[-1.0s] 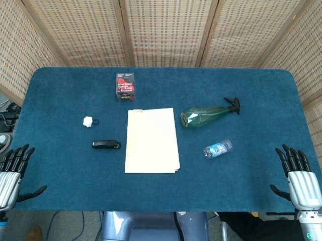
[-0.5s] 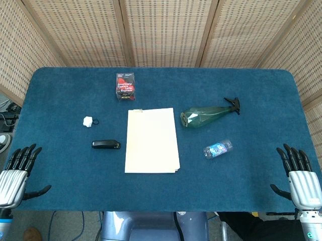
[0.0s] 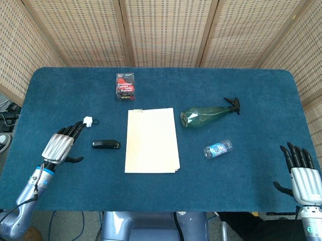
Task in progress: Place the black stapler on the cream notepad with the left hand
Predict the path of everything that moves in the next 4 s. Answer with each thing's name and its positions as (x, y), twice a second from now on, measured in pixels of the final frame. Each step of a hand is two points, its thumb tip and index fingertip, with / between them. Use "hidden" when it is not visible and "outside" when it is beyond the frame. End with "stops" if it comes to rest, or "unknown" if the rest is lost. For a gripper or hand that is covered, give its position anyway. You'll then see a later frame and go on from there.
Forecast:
black stapler: (106, 145) (106, 145) (106, 145) (106, 145) (108, 143) (119, 137) (139, 139) (148, 145) (149, 146)
left robot hand: (83, 158)/(86, 124) (98, 150)/(101, 135) (103, 150)/(106, 138) (108, 151)/(110, 138) (111, 149)/(113, 138) (121, 143)/(124, 131) (141, 144)/(144, 132) (150, 150)/(157, 134) (143, 148)/(154, 117)
right robot hand: (274, 182)/(281, 146) (275, 181)/(282, 145) (276, 181)/(283, 145) (277, 181)/(284, 145) (277, 181)/(285, 145) (278, 180)/(287, 144) (280, 179)/(290, 143) stops

